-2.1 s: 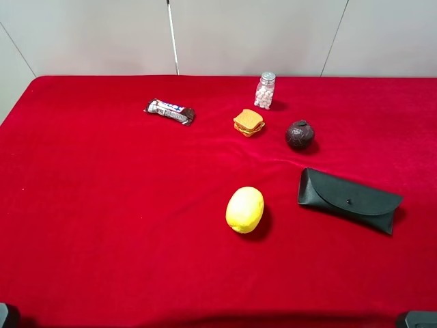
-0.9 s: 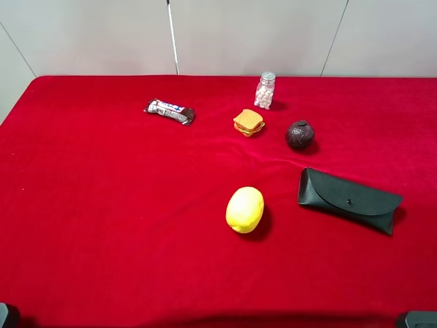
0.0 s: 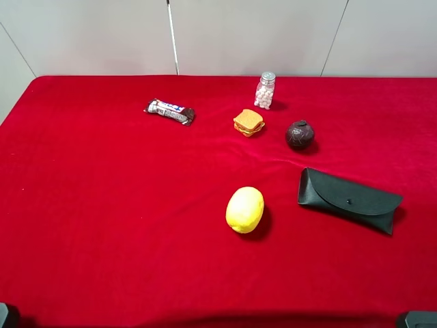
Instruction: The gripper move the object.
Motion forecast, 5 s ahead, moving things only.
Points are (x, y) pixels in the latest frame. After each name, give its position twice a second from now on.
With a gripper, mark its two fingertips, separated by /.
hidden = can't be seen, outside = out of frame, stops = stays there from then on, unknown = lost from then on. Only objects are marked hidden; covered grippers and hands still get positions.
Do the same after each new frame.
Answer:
black robot gripper: outside outside outside (6, 135)/(10, 124) (56, 104)/(63, 95) (83, 99)/(91, 93) (114, 102)/(121, 97) (140, 117)/(145, 111) (150, 125)/(154, 106) (161, 128)/(165, 103) (164, 132)/(170, 105)

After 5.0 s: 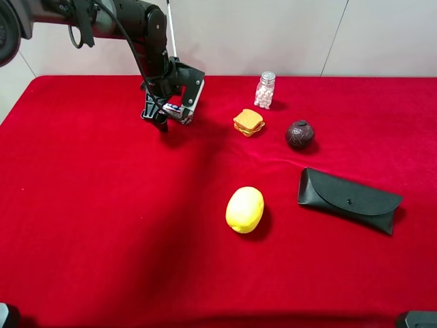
brown wrapped candy bar: (169, 112) (169, 112) (169, 113) (167, 115) (165, 117) (166, 112) (166, 108) (168, 115) (173, 135) (179, 153) (178, 160)
black robot gripper: (165, 132)/(170, 105) (168, 131)/(173, 105) (167, 133)/(172, 107) (166, 132)/(171, 111) (166, 126)/(170, 114) (166, 122)/(170, 110) (166, 117)/(169, 106) (167, 124)/(172, 113) (172, 144)/(177, 133) (176, 161)/(182, 150) (175, 168)/(182, 156)

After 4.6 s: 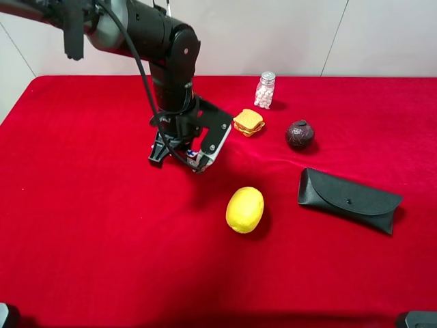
brown wrapped candy bar: (180, 155) (178, 160) (176, 165) (175, 168) stops
black robot gripper: (177, 163)/(183, 152) (175, 168)/(181, 157) (173, 173)/(180, 161) (171, 175)/(179, 162) (169, 175)/(178, 156) (168, 175)/(178, 150) (128, 144)/(140, 127) (81, 109)/(94, 100) (45, 161)/(53, 154) (10, 225)/(13, 220) (0, 250)/(3, 244)

